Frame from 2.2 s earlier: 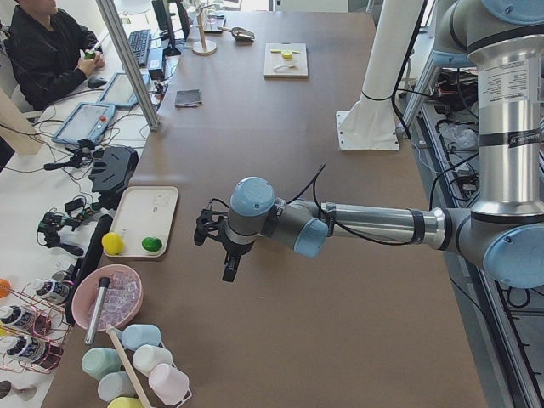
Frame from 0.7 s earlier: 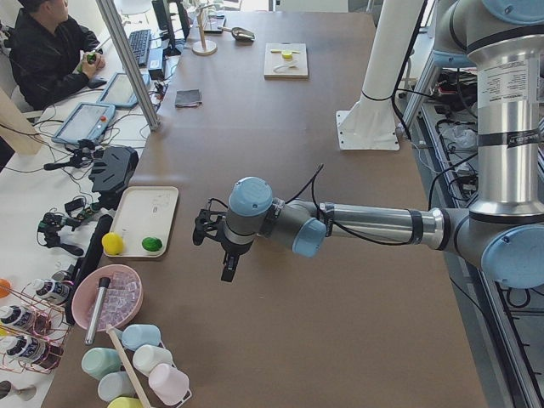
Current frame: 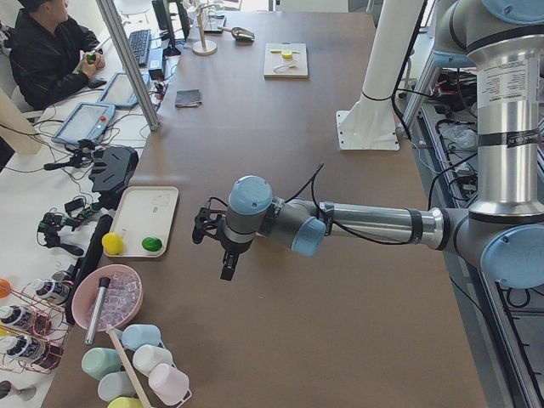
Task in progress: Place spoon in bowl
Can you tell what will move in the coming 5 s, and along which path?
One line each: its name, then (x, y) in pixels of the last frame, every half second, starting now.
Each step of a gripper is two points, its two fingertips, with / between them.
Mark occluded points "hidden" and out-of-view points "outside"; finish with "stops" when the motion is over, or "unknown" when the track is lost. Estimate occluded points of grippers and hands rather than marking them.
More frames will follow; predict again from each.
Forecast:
robot's left gripper: (225, 274)/(232, 246) (225, 274)/(232, 245) (226, 275)/(233, 247) (226, 271)/(233, 242) (223, 249)/(235, 223) (231, 225)/(240, 200) (238, 229)/(245, 206) (243, 236)/(249, 214) (254, 240)/(260, 219) (263, 236)/(265, 229) (255, 218)/(255, 217)
robot's right gripper: (278, 6)/(280, 1) (278, 6)/(279, 0) (278, 6)/(279, 1) (278, 6)/(279, 1) (277, 6)/(279, 0) (269, 6)/outside (267, 8)/(268, 2) stops

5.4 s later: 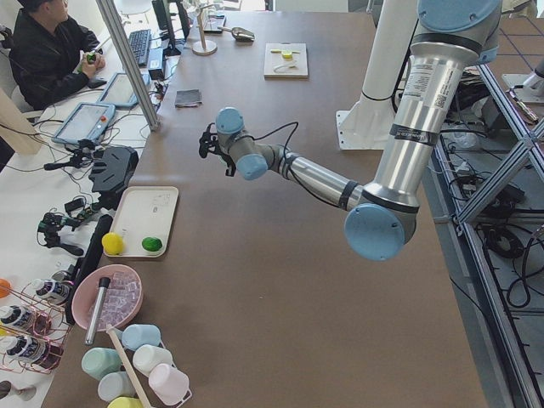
robot's left gripper: (234, 172)/(235, 171) (248, 128)/(248, 127) (263, 127)/(263, 126) (264, 130)/(264, 129) (263, 135)/(263, 127) (257, 126)/(257, 113) (248, 118)/(250, 101) (242, 120)/(246, 104) (243, 120)/(248, 104) stops
robot's right gripper: (267, 11)/(267, 6) (267, 14)/(268, 9) (269, 26)/(270, 20) (273, 41)/(274, 35) (276, 46)/(275, 39) (277, 49)/(277, 42) (279, 60)/(276, 52) (280, 64)/(275, 56) (280, 67)/(274, 58) (280, 71)/(275, 63) (280, 71)/(276, 65)

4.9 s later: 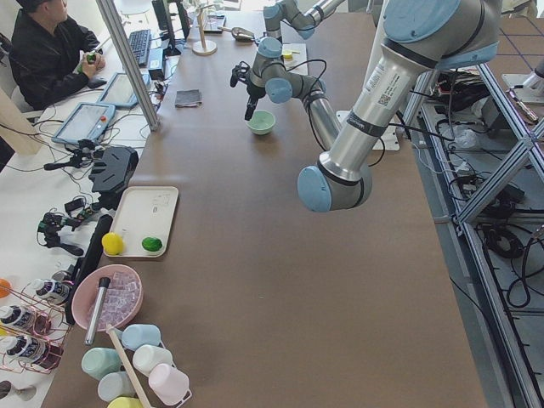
white spoon: (286, 67) hidden hidden hidden (258, 58) hidden hidden hidden hidden hidden hidden
robot's left gripper: (247, 120)/(252, 104) (248, 120)/(253, 105) (249, 121)/(254, 105) (249, 122)/(255, 107) (242, 134)/(249, 120) (229, 162)/(238, 148) (225, 174)/(234, 159) (225, 177)/(235, 162) (225, 176)/(235, 161) stops
robot's right gripper: (280, 71)/(276, 64) (281, 72)/(277, 66) (279, 71)/(278, 69) (273, 64)/(272, 62) (257, 62)/(256, 60) (242, 77)/(243, 75) (239, 101)/(240, 99) (245, 112)/(246, 111) (249, 116)/(250, 114) (247, 115)/(250, 109) (242, 85)/(248, 77)

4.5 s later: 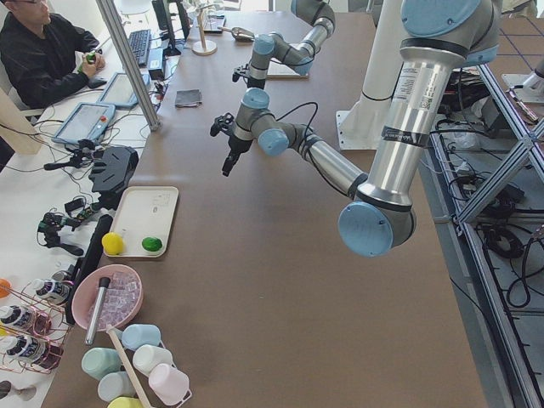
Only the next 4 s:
robot's left gripper: (225, 175)/(235, 160) (225, 172)/(235, 157) (221, 182)/(233, 168) (218, 213)/(229, 194) (230, 252)/(236, 226) (240, 271)/(244, 242) (242, 284)/(248, 255) stops
robot's right gripper: (248, 116)/(250, 111) (242, 88)/(247, 80) (253, 51)/(254, 43) (258, 28)/(257, 21) (261, 16)/(261, 10) stops

